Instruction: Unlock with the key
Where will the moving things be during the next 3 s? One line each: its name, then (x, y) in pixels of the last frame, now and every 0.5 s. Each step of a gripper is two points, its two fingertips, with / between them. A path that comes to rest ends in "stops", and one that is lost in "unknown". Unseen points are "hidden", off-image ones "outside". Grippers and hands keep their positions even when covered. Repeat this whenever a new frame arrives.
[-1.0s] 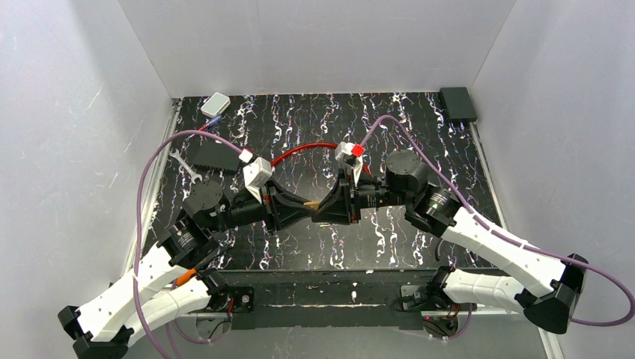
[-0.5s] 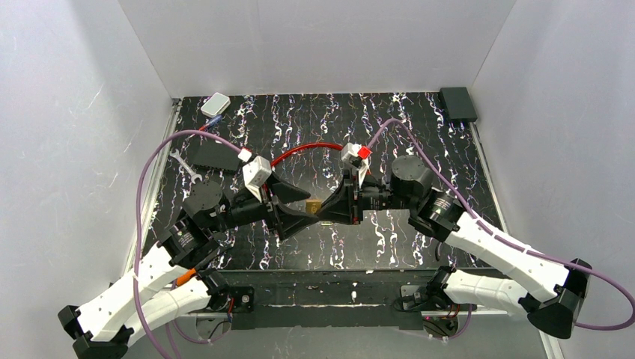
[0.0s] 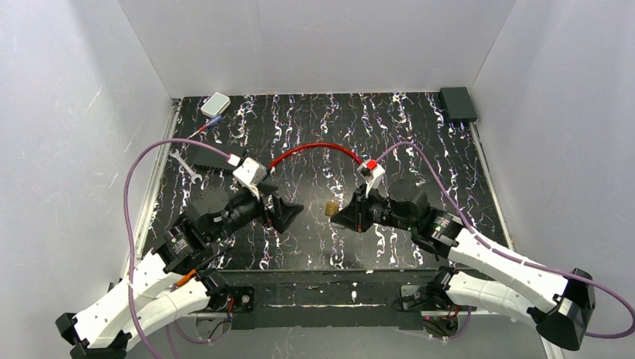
brass padlock with key: (333, 210) (339, 216) (325, 215) (296, 204) stops
robot's left gripper: (280, 185)/(302, 204) (263, 205)/(290, 216) (252, 204)/(280, 215) (243, 203)/(271, 214) stops
robot's right gripper: (332, 217)/(334, 216) (338, 224)/(341, 224) (316, 218)/(318, 218) (291, 208)/(293, 208) (288, 197)/(302, 198) (304, 181)/(327, 178) (340, 162)/(367, 161)

